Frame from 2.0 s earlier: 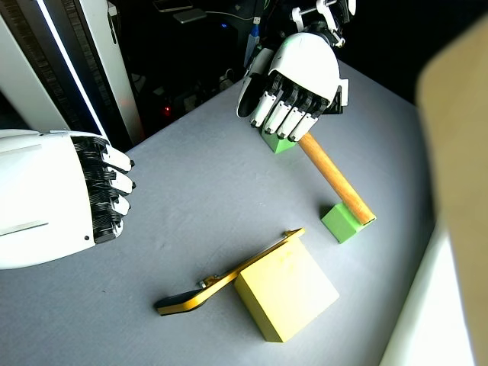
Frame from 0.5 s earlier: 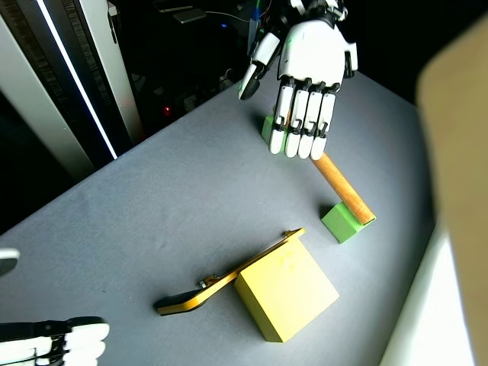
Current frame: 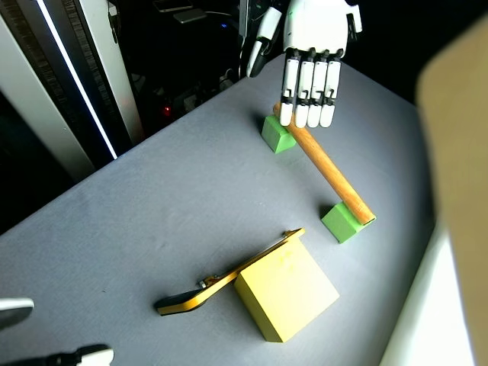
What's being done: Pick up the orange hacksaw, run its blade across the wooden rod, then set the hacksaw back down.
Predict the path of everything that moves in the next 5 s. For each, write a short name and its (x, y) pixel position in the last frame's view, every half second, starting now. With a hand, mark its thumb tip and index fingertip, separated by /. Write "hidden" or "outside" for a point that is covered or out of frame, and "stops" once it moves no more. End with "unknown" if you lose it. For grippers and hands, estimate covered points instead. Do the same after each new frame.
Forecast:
left robot hand: (32, 305)/(111, 355) (70, 308)/(143, 357) (109, 310)/(175, 359) (143, 309)/(204, 357) (161, 293)/(219, 336) (178, 276)/(234, 315) (190, 270)/(242, 303) (196, 269)/(246, 299) (198, 269)/(246, 296) (198, 270)/(242, 292) (197, 271)/(238, 288)
right robot hand: (250, 75)/(284, 124) (253, 82)/(285, 129) (257, 89)/(285, 134) (260, 94)/(286, 137) (262, 90)/(287, 135) (264, 87)/(287, 132) (269, 89)/(293, 133) (271, 89)/(295, 134) (270, 87)/(291, 132) (268, 83)/(282, 129) (266, 79)/(274, 125)

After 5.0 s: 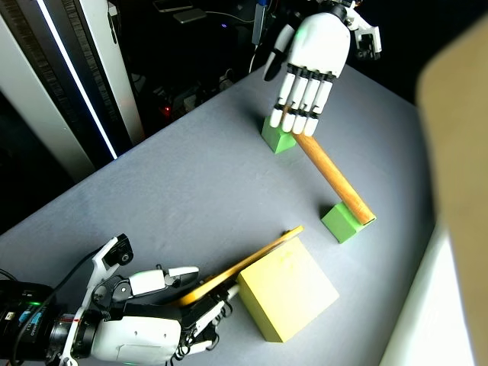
orange hacksaw: (226, 274) (217, 266) (205, 268) (203, 253) (215, 219) (239, 200) (265, 186) (291, 171) (303, 158) (300, 161) (298, 160)
left robot hand: (197, 271)/(238, 288) (197, 271)/(220, 275) (188, 269)/(207, 274) (177, 248)/(189, 257) (183, 213)/(197, 220) (206, 194)/(223, 200) (232, 179)/(251, 184) (259, 165)/(280, 169) (272, 151)/(295, 154) stops

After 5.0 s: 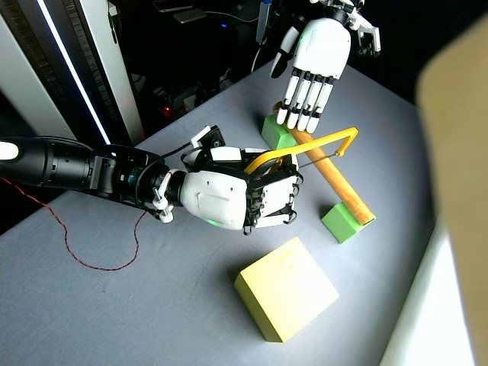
orange hacksaw: (298, 160) (300, 159) (307, 157) (315, 155) (320, 153) (316, 154) (291, 167) (271, 181) (222, 210) (212, 212) (203, 214)
left robot hand: (272, 154)/(292, 156) (274, 156)/(290, 159) (281, 158)/(298, 161) (288, 160)/(306, 163) (294, 159)/(312, 162) (288, 157)/(307, 161) (258, 169)/(280, 175) (240, 173)/(265, 179) (196, 190)/(216, 200) (186, 197)/(203, 206) (176, 204)/(190, 212)

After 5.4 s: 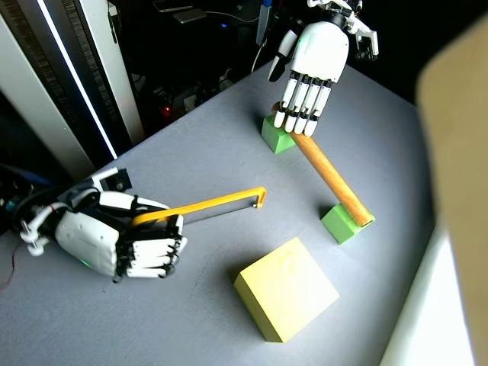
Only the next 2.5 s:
left robot hand: (169, 209)/(180, 217) (179, 188)/(213, 244) (178, 169)/(220, 251) (182, 149)/(234, 247) (179, 113)/(235, 152) (139, 139)/(164, 159)
right robot hand: (271, 81)/(277, 126) (271, 81)/(277, 126) (270, 82)/(277, 127) (258, 99)/(278, 146) (246, 104)/(265, 149) (235, 97)/(248, 111)

